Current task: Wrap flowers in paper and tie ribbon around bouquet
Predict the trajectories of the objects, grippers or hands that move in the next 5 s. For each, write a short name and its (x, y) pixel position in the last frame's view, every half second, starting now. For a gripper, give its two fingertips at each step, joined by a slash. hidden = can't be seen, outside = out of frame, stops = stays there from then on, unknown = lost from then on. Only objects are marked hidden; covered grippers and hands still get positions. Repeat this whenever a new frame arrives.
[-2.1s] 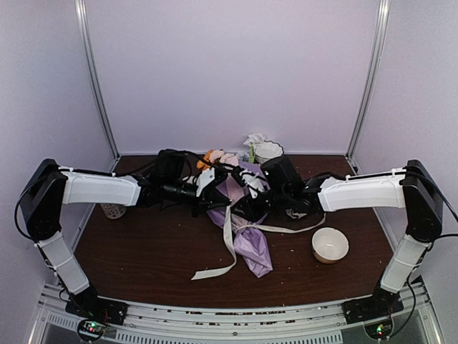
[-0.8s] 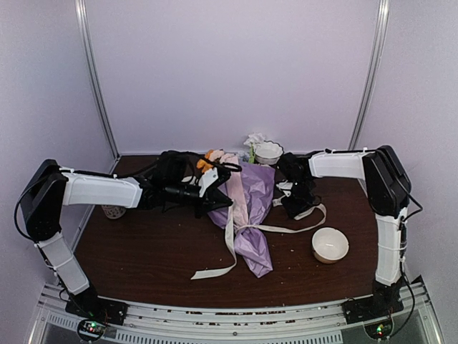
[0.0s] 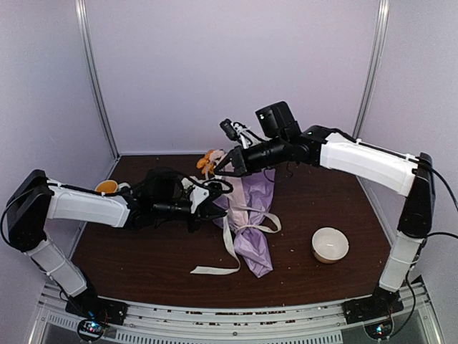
robot's left gripper: (225, 213)/(225, 213) (224, 213)/(224, 213) (224, 202)/(224, 202) (226, 194)/(226, 194) (226, 193)/(226, 194) (188, 195)/(205, 202) (180, 207)/(198, 213) (191, 216)/(199, 219) (184, 207)/(185, 207) (272, 184)/(272, 184) (325, 214)/(325, 214)
robot's right gripper: (217, 171)/(217, 171) (194, 194)/(207, 194) (226, 193)/(234, 190) (227, 198)/(237, 193) (228, 203)/(229, 203) (229, 202)/(229, 202) (230, 203)/(230, 203) (230, 204)/(231, 204) (231, 203)/(232, 203) (233, 198)/(233, 198) (233, 196)/(233, 196)

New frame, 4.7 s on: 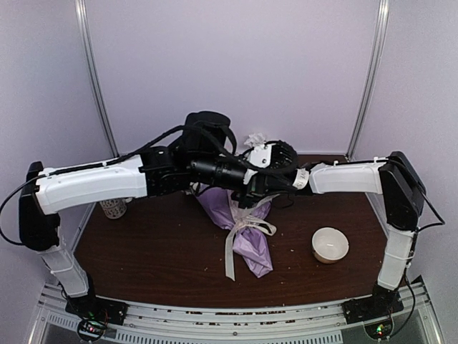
cream ribbon: (243, 224) (248, 229) (252, 235) (253, 236) (253, 236) (253, 236) (253, 236) (254, 236) (257, 232) (260, 229) (261, 227)
robot's left gripper: (295, 190)/(295, 190) (333, 215)/(333, 216) (321, 209)/(312, 248) (230, 155)/(233, 164) (228, 188)/(230, 200) (231, 191)/(231, 192) (228, 199)/(228, 200) (227, 195)/(227, 195) (227, 194)/(227, 194) (219, 207)/(219, 207) (211, 226)/(211, 226)
robot's right gripper: (232, 198)/(233, 197) (233, 196)/(234, 196) (234, 198)/(234, 198) (233, 197)/(234, 197) (231, 201)/(231, 201) (232, 204)/(232, 204) (248, 206)/(253, 203) (253, 234)/(259, 228) (255, 238)/(257, 236) (276, 221)/(277, 221) (292, 218)/(292, 218)

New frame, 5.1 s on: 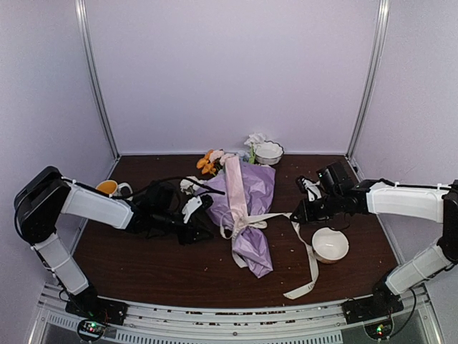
robot's left gripper: (210, 230)/(213, 236) (219, 196)/(223, 212) (246, 213)/(245, 229) (244, 212)/(245, 215) (248, 213)/(248, 213) (246, 214)/(246, 214) (246, 213)/(246, 213) (241, 211)/(245, 224) (244, 207)/(249, 220) (244, 209)/(248, 215) (246, 211)/(246, 211)
robot's right gripper: (290, 219)/(291, 219) (283, 223)/(283, 223) (272, 225)/(272, 225) (259, 222)/(260, 222) (246, 227)/(253, 227) (253, 202)/(261, 200) (246, 212)/(248, 211) (246, 204)/(246, 205) (241, 204)/(242, 205) stops

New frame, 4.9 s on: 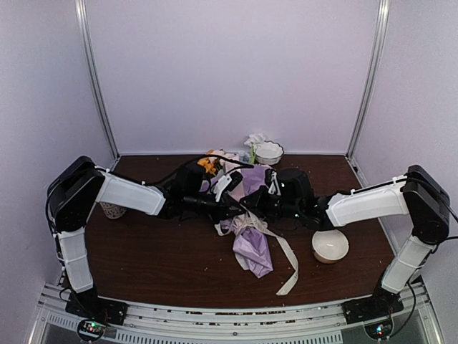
robot's left gripper: (246, 211)/(246, 211) (245, 214)/(245, 214) (241, 214)/(241, 214) (241, 213)/(241, 213) (238, 207)/(242, 218) (238, 203)/(243, 215) (240, 206)/(240, 206) (236, 214)/(236, 214) (231, 221)/(231, 221) stops
robot's right gripper: (240, 202)/(241, 202) (240, 190)/(251, 194) (246, 201)/(254, 198) (241, 208)/(246, 207) (241, 199)/(241, 199) (229, 194)/(230, 194) (229, 193)/(230, 194) (253, 193)/(258, 195) (249, 218)/(255, 218) (250, 218)/(256, 217) (250, 224)/(254, 222)

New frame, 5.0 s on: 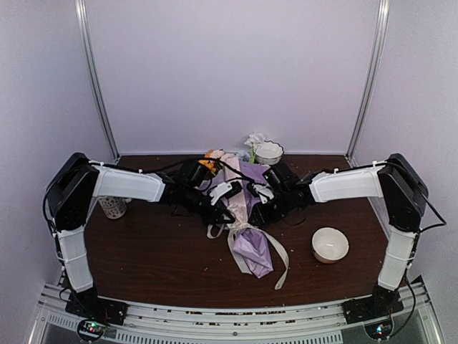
robot's left gripper: (233, 221)/(233, 221) (234, 220)/(234, 220) (236, 220)/(237, 222) (232, 215)/(235, 223) (230, 212)/(230, 212) (235, 214)/(235, 214) (239, 215)/(240, 215) (240, 212)/(240, 212) (239, 213)/(239, 214) (241, 214)/(241, 214) (236, 203)/(243, 212)
robot's right gripper: (249, 223)/(255, 222) (250, 218)/(251, 218) (249, 212)/(250, 212) (250, 212)/(250, 212) (249, 211)/(250, 211) (250, 203)/(256, 204) (238, 199)/(242, 201) (244, 220)/(251, 218) (236, 225)/(245, 220) (238, 224)/(240, 223) (241, 222)/(241, 222)

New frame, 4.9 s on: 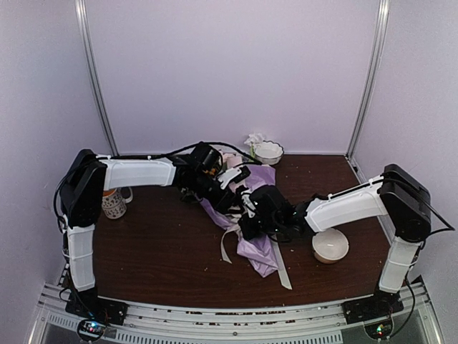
robot's left gripper: (237, 205)/(243, 212) (233, 191)/(242, 204) (209, 193)/(217, 201) (215, 198)/(221, 202) (220, 202)/(221, 203) (228, 204)/(228, 205) stops
robot's right gripper: (240, 223)/(240, 222) (241, 221)/(242, 221) (241, 221)/(241, 221) (241, 222)/(242, 222) (241, 223)/(242, 223) (240, 226)/(246, 223) (254, 204)/(260, 202) (267, 221)/(278, 218) (272, 227)/(282, 222) (266, 228)/(270, 226) (273, 220)/(273, 219)

